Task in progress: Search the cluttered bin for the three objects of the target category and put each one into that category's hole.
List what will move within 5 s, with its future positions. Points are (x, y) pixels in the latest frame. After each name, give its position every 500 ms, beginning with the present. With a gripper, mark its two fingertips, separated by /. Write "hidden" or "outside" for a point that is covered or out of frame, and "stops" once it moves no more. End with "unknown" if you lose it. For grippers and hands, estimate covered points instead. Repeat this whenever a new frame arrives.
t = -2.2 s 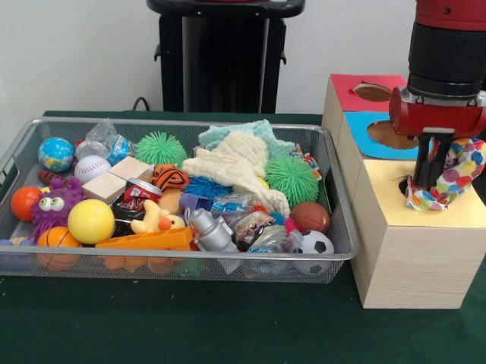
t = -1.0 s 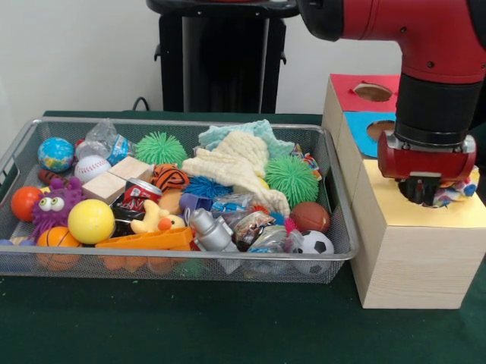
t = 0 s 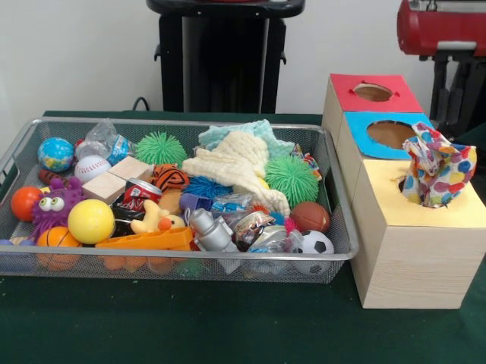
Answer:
polka-dot crumpled paper: (438, 167) (438, 167) (438, 167) (438, 167) (438, 167) (438, 167) (437, 172) (435, 175) (432, 178) stops
robot gripper: (437, 122)/(451, 124) (431, 104)/(446, 105) (422, 108)/(437, 109) (421, 111)/(437, 112) (449, 110)/(463, 111) (447, 130)/(461, 131) (437, 153)/(451, 154) (431, 163)/(444, 163) (422, 173)/(435, 174) (407, 181)/(419, 182) (410, 182)/(422, 184)

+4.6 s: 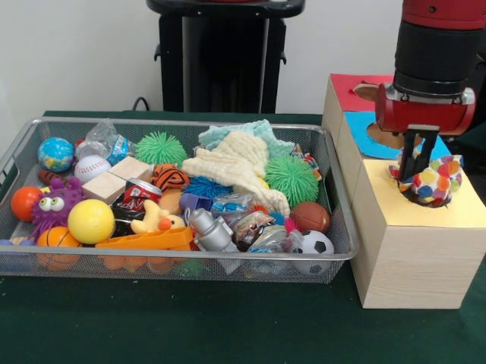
polka-dot crumpled paper: (428, 180) (431, 181) (435, 182) (436, 187) (431, 196) (430, 203) (430, 204) (430, 212) hidden hidden hidden
robot gripper: (404, 182)/(416, 184) (413, 182)/(425, 184) (423, 184)/(435, 185) (417, 199)/(429, 201) (412, 211)/(424, 213) (410, 222)/(422, 224) (411, 223)/(423, 224) (415, 201)/(428, 202) (425, 170)/(440, 170) (425, 127)/(439, 128) (353, 93)/(368, 94)

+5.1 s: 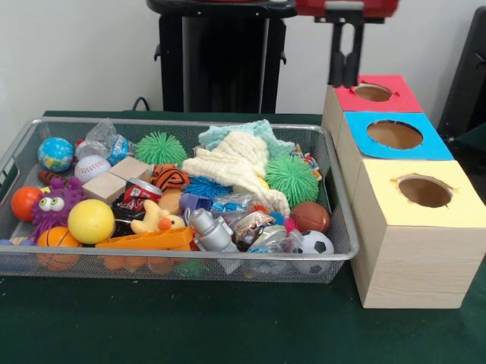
robot gripper: (335, 86)/(351, 87) (251, 74)/(279, 74) (229, 80)/(276, 83) (251, 93)/(297, 95) (257, 120)/(302, 121) (255, 141)/(299, 141) (258, 148)/(301, 148) (261, 151)/(304, 151) (272, 153)/(315, 153) (281, 146)/(324, 145) (270, 123)/(311, 124)

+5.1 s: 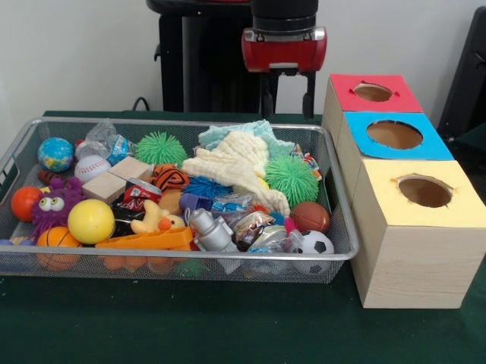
robot gripper: (267, 118)/(308, 119) (246, 115)/(285, 115) (254, 123)/(291, 123) (260, 128)/(296, 128) (266, 131)/(301, 131) (272, 134)/(307, 134) (272, 142)/(305, 144) (274, 145)/(308, 146) (284, 145)/(318, 146) (281, 161)/(315, 163) (277, 177)/(312, 178)

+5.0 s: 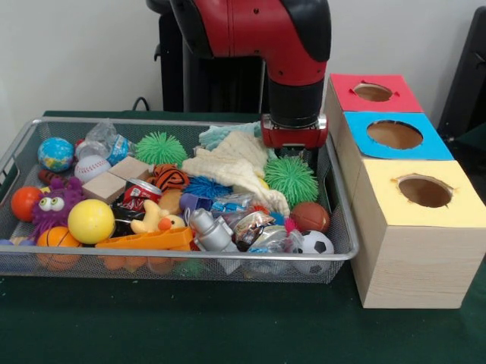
polka-dot crumpled paper: (301, 169) (299, 170) (302, 160) (302, 126) (304, 101) (304, 80) (286, 51) (253, 41) (248, 59) (260, 155) (281, 181)
green spiky ball: (290, 182) (291, 181) (290, 182) (287, 158) (286, 138) (284, 116) (259, 88) (219, 78) (216, 99) (231, 214) (234, 222)
mint green cloth: (246, 144) (247, 145) (249, 142) (251, 129) (253, 118) (253, 106) (247, 92) (231, 90) (227, 104) (209, 176) (210, 183)
robot gripper: (277, 177)/(312, 178) (289, 178)/(304, 179) (293, 167)/(306, 167) (293, 126)/(307, 127) (294, 97)/(308, 98) (294, 71)/(309, 73) (274, 39)/(290, 40) (238, 30)/(254, 31) (228, 52)/(251, 53) (230, 91)/(274, 93) (236, 94)/(281, 95)

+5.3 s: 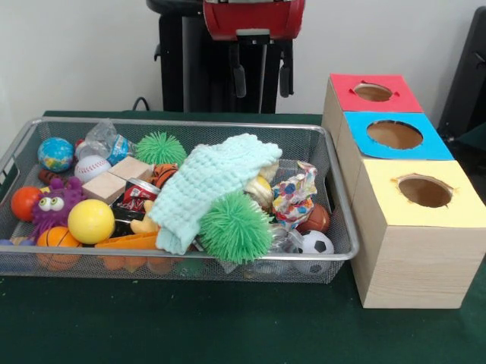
polka-dot crumpled paper: (294, 196) (294, 197) (294, 197) (294, 197) (294, 199) (294, 202) (294, 201) (296, 195) (306, 182) (314, 156) (323, 138)
robot gripper: (240, 96)/(286, 96) (248, 97)/(293, 96) (276, 121)/(323, 121) (283, 161)/(327, 159) (278, 182)/(320, 180) (293, 187)/(306, 186) (294, 182)/(306, 182) (297, 157)/(310, 157) (308, 115)/(322, 115) (320, 85)/(335, 84) (328, 64)/(344, 64)

